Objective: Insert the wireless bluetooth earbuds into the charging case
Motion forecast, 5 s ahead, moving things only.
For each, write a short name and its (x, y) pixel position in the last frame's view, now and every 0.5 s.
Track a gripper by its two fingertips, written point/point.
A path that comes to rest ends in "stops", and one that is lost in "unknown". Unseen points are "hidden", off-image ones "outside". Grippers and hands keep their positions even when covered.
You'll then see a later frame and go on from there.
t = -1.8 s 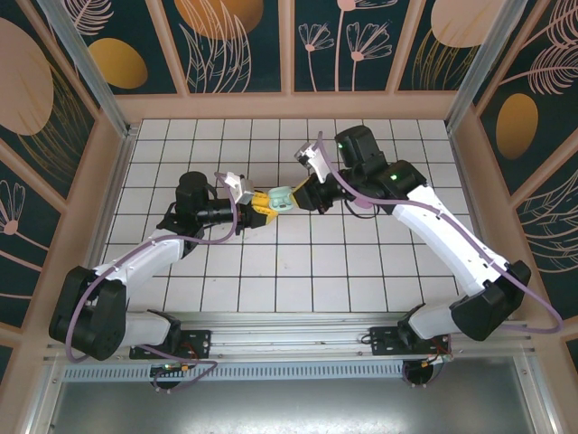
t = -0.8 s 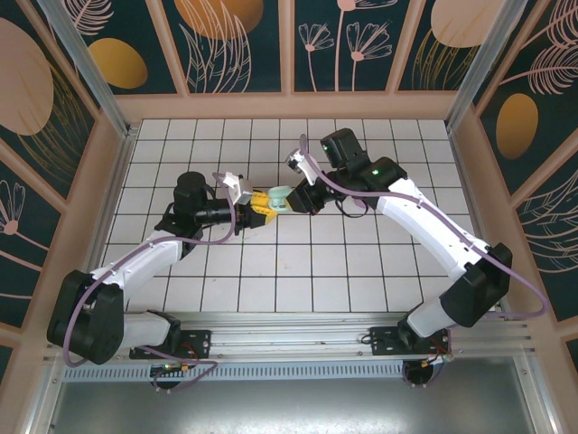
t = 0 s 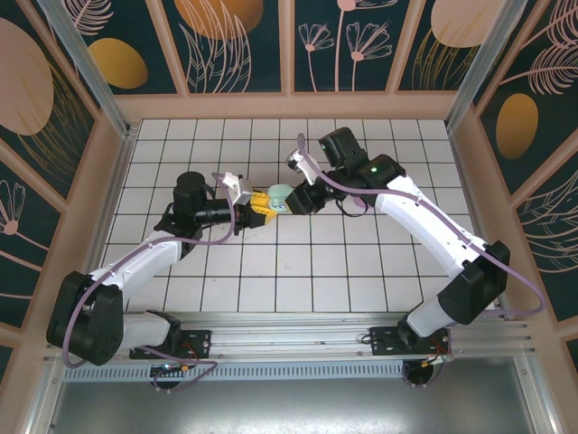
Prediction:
mint green charging case: (281, 199) (273, 198) (264, 197) (246, 196) (244, 195) stops
mint green earbud: (286, 206) (279, 204) (269, 201) (253, 199) (252, 198) stops
robot's left gripper: (273, 203)/(275, 210) (271, 202)/(273, 209) (257, 205)/(260, 211) (240, 203)/(244, 209) stops
robot's right gripper: (286, 205)/(292, 199) (295, 182)/(302, 176) (301, 161)/(311, 160) (261, 153)/(269, 154) (241, 169)/(250, 170) (227, 170)/(237, 171) (228, 174)/(238, 174) (226, 177)/(236, 177) (231, 179)/(236, 179) (247, 181)/(249, 180) (231, 160)/(241, 160)

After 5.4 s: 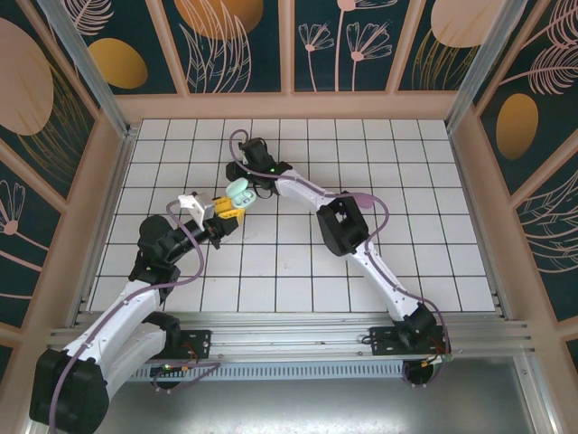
robot's right gripper: (230, 171)/(241, 171) (222, 175)/(232, 174) (229, 177)/(234, 176) (256, 181)/(258, 180) (295, 208)/(297, 208) (311, 196)/(317, 196) (281, 159)/(291, 159) (278, 159)/(288, 157) (279, 165)/(286, 163) (281, 170)/(284, 169) (302, 211)/(304, 210)

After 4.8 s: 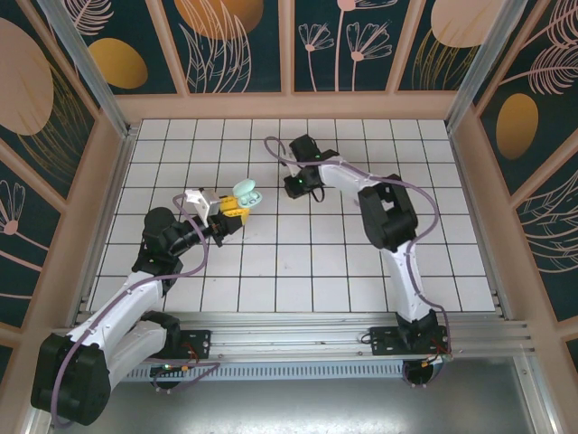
robot's right gripper: (291, 191)/(294, 190) (313, 231)/(317, 228) (314, 228)/(322, 222) (319, 235)/(323, 234) (315, 239)/(316, 239) (318, 227)/(319, 227) (324, 216)/(324, 216) (318, 217)/(326, 221) (314, 222)/(321, 226) (312, 221)/(318, 225) (315, 216)/(316, 217)

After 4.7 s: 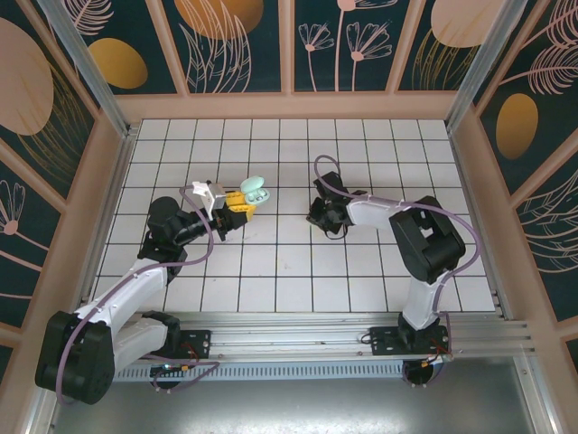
mint green charging case: (255, 190) (255, 190) (271, 182) (291, 181) (300, 185) (302, 186) stops
mint green earbud: (262, 193) (263, 193) (277, 186) (297, 185) hidden hidden hidden hidden hidden (308, 195) hidden
robot's left gripper: (249, 199)/(253, 204) (249, 199)/(253, 204) (266, 193)/(269, 199) (284, 184)/(287, 190) (295, 191)/(298, 198) (296, 193)/(299, 199) (296, 193)/(299, 200) (296, 194)/(299, 200) (296, 195)/(299, 201) (295, 197)/(298, 204) (295, 192)/(298, 199)
robot's right gripper: (313, 219)/(317, 222) (320, 215)/(321, 215) (332, 190)/(334, 190) (333, 187)/(335, 187) (316, 193)/(317, 194) (308, 190)/(309, 190) (302, 190)/(303, 190) (297, 193)/(305, 193) (296, 182)/(306, 182) (308, 170)/(309, 170) (317, 185)/(322, 185)

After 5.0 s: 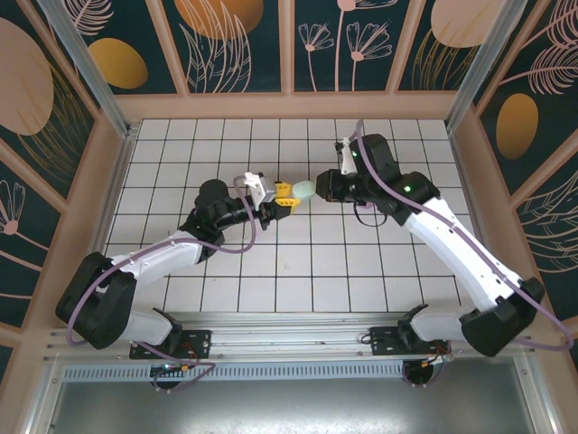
mint green charging case: (303, 190) (301, 185) (298, 183) (300, 186) (288, 193) (264, 201) stops
robot's left gripper: (295, 192)/(298, 198) (295, 188)/(298, 194) (291, 186)/(294, 192) (279, 180)/(290, 198) (243, 187)/(263, 203) (234, 192)/(256, 207) (232, 192)/(254, 206) (209, 174)/(241, 186) (163, 186)/(196, 181) (144, 212)/(177, 202) (152, 198)/(184, 192)
robot's right gripper: (317, 185)/(323, 185) (309, 184)/(321, 189) (301, 181)/(304, 184) (304, 180)/(306, 183) (293, 205)/(296, 208) (259, 202)/(263, 205) (262, 196)/(274, 201) (273, 171)/(301, 175) (381, 195)/(414, 201) (405, 198)/(436, 207) (393, 197)/(423, 203)

